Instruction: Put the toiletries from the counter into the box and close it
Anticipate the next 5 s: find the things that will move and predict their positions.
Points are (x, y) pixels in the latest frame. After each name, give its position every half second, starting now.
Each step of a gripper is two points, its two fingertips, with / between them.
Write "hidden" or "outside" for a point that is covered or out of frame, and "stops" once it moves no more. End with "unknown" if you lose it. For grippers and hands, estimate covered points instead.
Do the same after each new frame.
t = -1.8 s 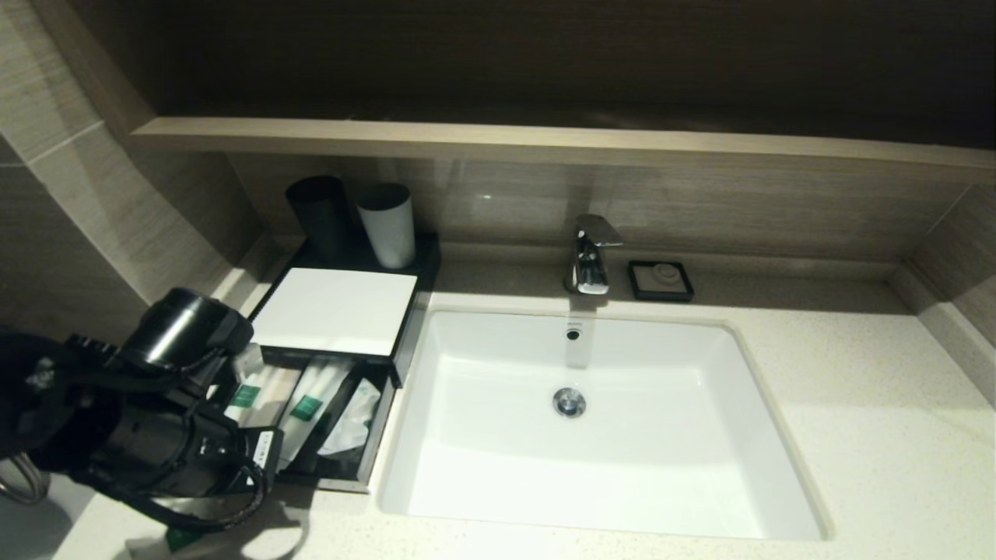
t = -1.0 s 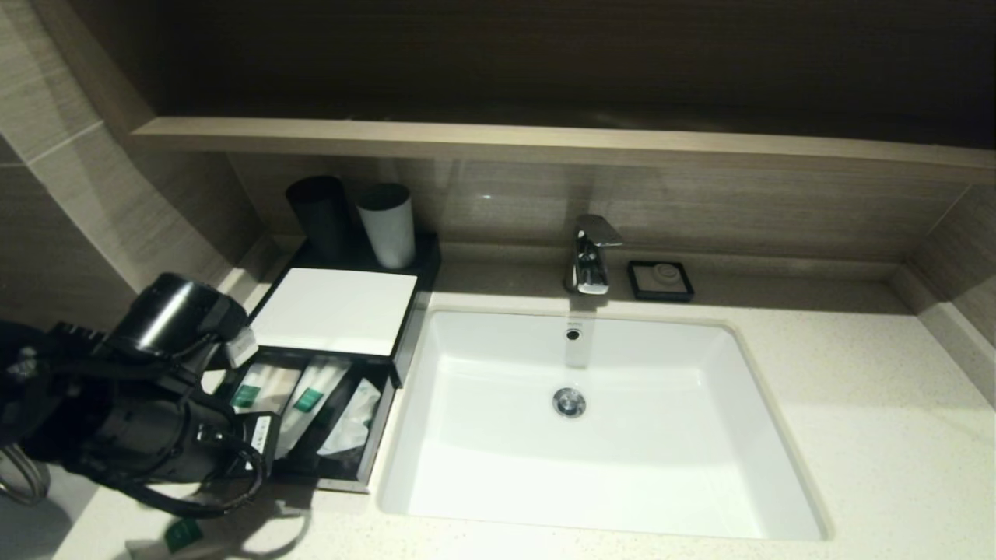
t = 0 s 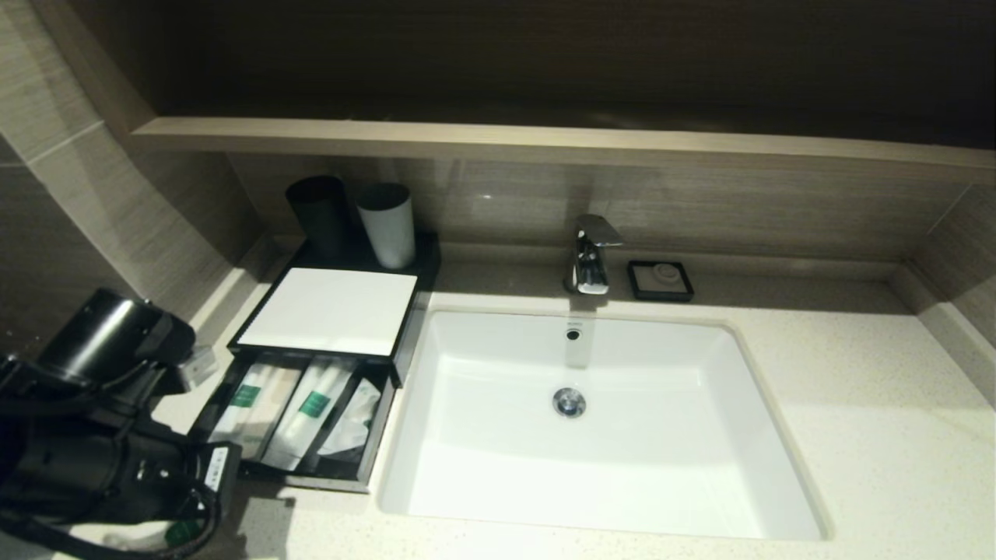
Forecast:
white toiletry packet with green label: (182, 537) (182, 537) (182, 537) (182, 537) (182, 537) (182, 537) (182, 537) (181, 537) (180, 537) (174, 534) (153, 516)
robot's left gripper: (221, 493)/(223, 493) (150, 549)/(153, 548) outside outside/(180, 552) outside/(209, 547) outside/(215, 547) outside/(219, 549) outside/(202, 555) outside outside outside/(135, 558)

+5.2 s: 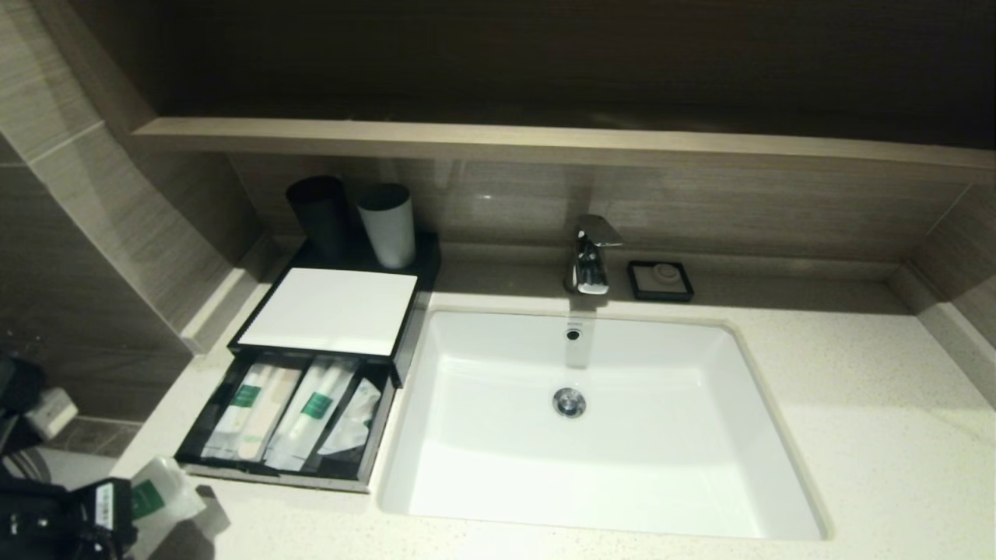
white toiletry packet with green label: (143, 507) (159, 436) (228, 407) (276, 405) (290, 406) (304, 408) stops
robot's left gripper: (122, 542)/(125, 541) (144, 468)/(147, 467) (217, 432)/(220, 432) (261, 429)/(264, 429) (279, 433)/(281, 433) (288, 431)/(290, 431) (300, 429)/(302, 429) (303, 426)/(305, 425) (296, 431)/(298, 431) (278, 438)/(317, 431) (254, 431)/(327, 416)

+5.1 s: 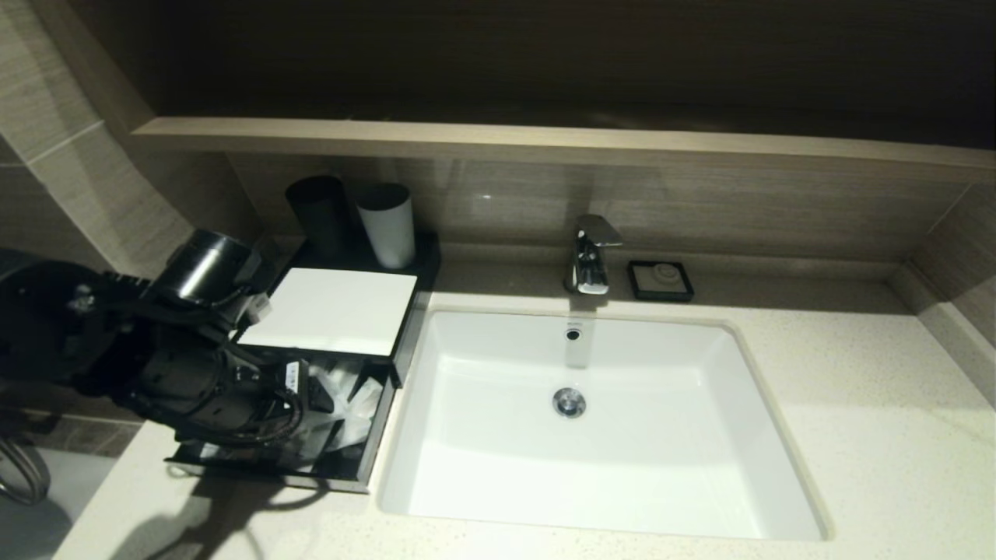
robot's left gripper: (251, 428)/(326, 412) (257, 399)/(308, 387) (294, 380)/(297, 380) (296, 400)/(298, 400) (292, 423)/(294, 423) (293, 425)/(296, 424) (297, 424)/(299, 424) (293, 425)/(296, 425) (298, 419)/(300, 418) (297, 411)/(299, 410) (279, 403)/(281, 403)

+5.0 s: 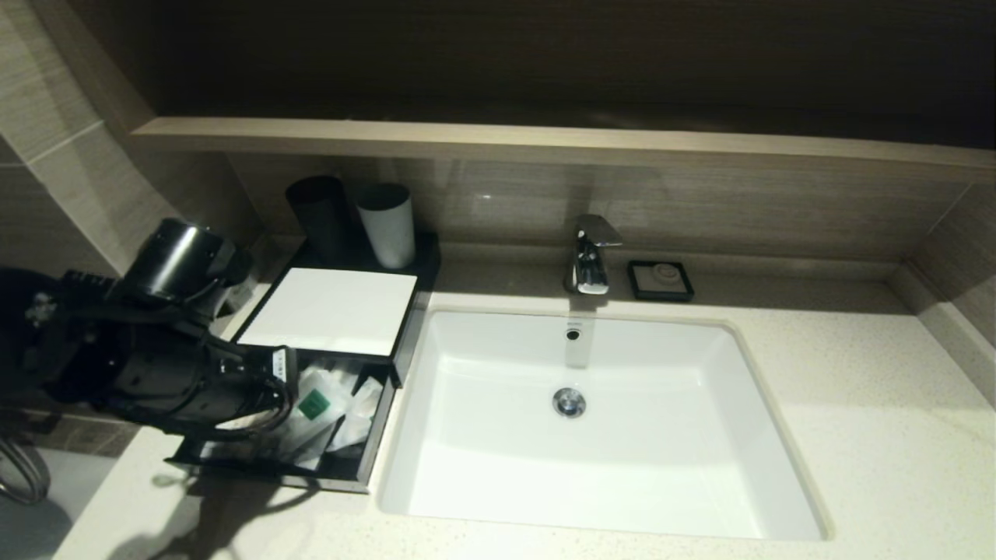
white toiletry packet with green label: (303, 412) (303, 412) (303, 412) (303, 412) (303, 412) (307, 403) (312, 390) (317, 379) (320, 369) (325, 357) (329, 349)
black box drawer: (289, 422) (289, 422) (289, 422) (289, 422) (289, 422) (294, 413) (300, 399) (305, 387) (311, 375) (316, 364) (320, 355)
robot's left gripper: (279, 403)/(281, 403) (225, 473)/(228, 472) (225, 508)/(227, 508) (241, 503)/(244, 502) (254, 494)/(256, 493) (268, 478)/(270, 478) (278, 462)/(280, 461) (288, 450)/(290, 450) (296, 435)/(298, 435) (304, 425)/(306, 424) (306, 411)/(308, 410)

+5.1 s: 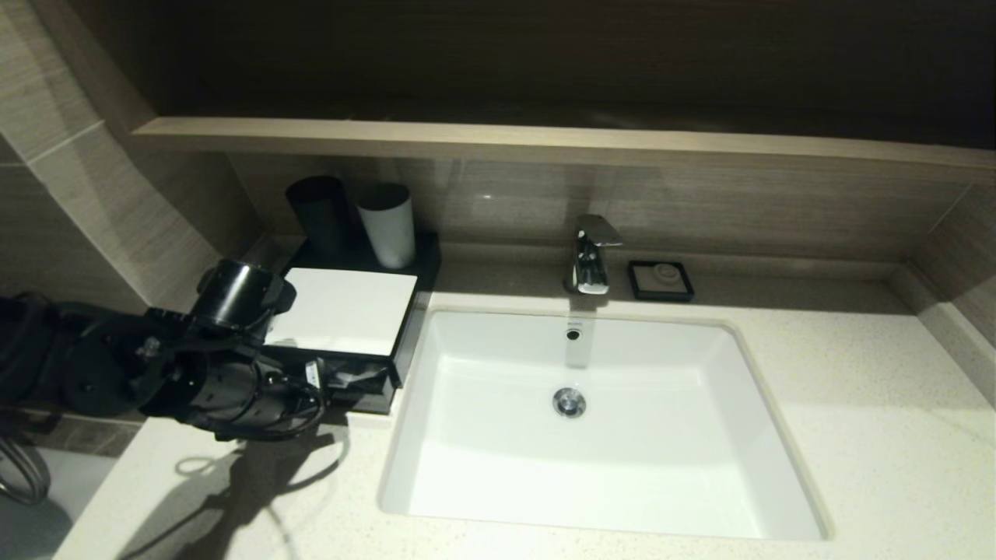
black box drawer: (321, 353) (323, 348) (326, 342) (328, 337) stops
robot's left gripper: (306, 409)/(308, 408) (310, 402)/(312, 402) (309, 395)/(311, 395) (312, 388)/(314, 388) (313, 381)/(315, 380) (314, 378)/(316, 377) (301, 391)/(303, 390) (270, 418)/(272, 418) (200, 428)/(203, 428) (173, 417)/(176, 417) (182, 402)/(184, 402)

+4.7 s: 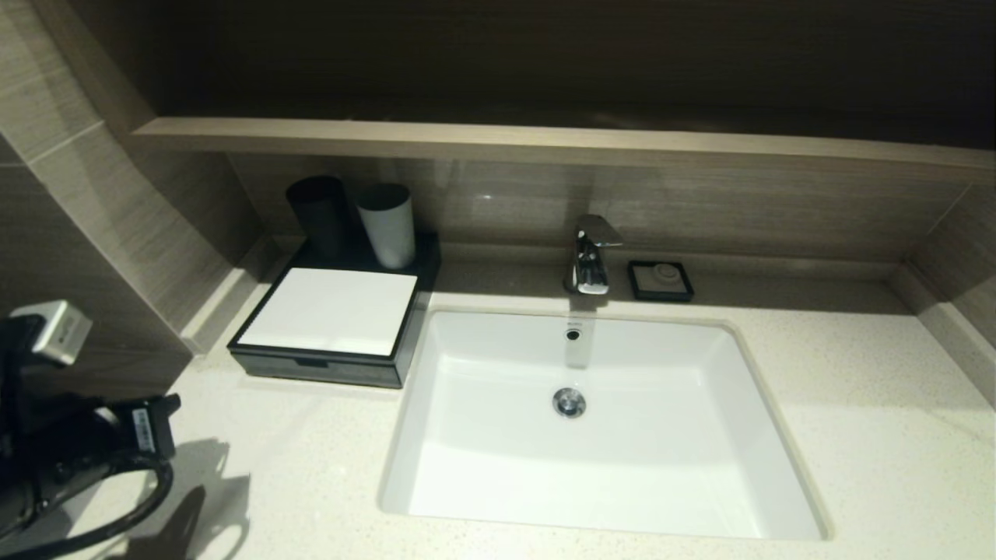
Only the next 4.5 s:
robot's left gripper: (170, 405)/(172, 405) (179, 414)/(182, 414) (133, 457)/(136, 458) (79, 517)/(82, 518) (18, 521)/(21, 521) outside outside outside outside outside

